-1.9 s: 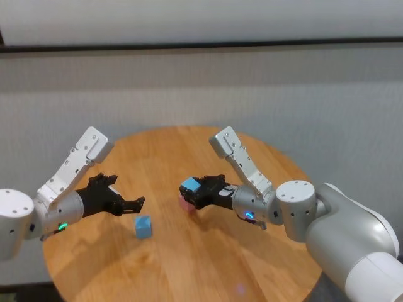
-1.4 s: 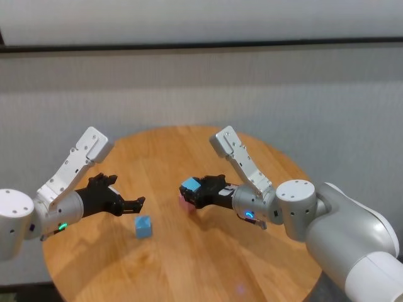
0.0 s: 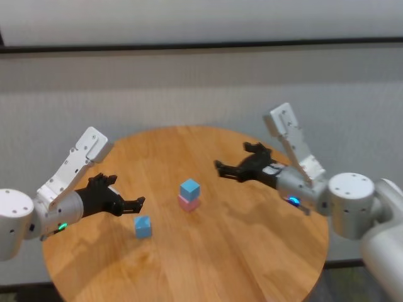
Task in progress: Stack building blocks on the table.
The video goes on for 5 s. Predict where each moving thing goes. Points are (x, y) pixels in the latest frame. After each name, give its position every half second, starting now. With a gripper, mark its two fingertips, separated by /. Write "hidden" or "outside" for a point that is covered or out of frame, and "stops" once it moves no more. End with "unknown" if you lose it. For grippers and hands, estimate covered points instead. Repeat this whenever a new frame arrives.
robot's left gripper: (115, 175)/(141, 195) (116, 175)/(142, 196) (124, 180)/(149, 202) (130, 188)/(154, 212) (133, 197)/(156, 221) (136, 203)/(158, 226) (137, 206)/(159, 229) (137, 208)/(159, 230) (137, 210)/(159, 231) (139, 213)/(156, 230) (140, 215)/(153, 228)
robot's right gripper: (217, 165)/(244, 149) (238, 172)/(266, 157) stops

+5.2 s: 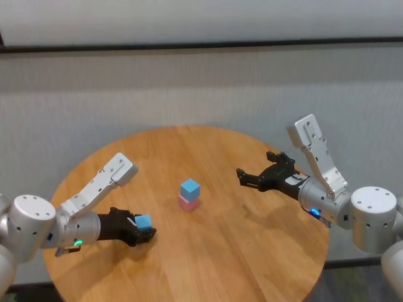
light blue cube: (144, 225) (144, 219) (165, 187) (186, 173) (190, 173) (191, 174) (192, 174) (192, 175) (193, 176) stops
robot's left gripper: (141, 215)/(152, 227) (145, 205)/(157, 217) (167, 175)/(179, 188) (184, 162)/(196, 175) (190, 163)/(202, 175) (193, 165)/(206, 176) (190, 165)/(203, 176) (190, 166)/(202, 177) (190, 167)/(203, 178) stops

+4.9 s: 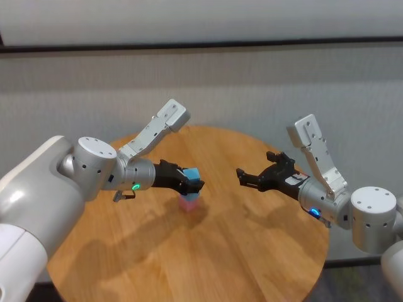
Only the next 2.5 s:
robot's left gripper: (189, 170)/(201, 180) (187, 169)/(202, 181) (181, 159)/(203, 176) (156, 149)/(181, 168) (130, 156)/(156, 175) (126, 161)/(153, 179)

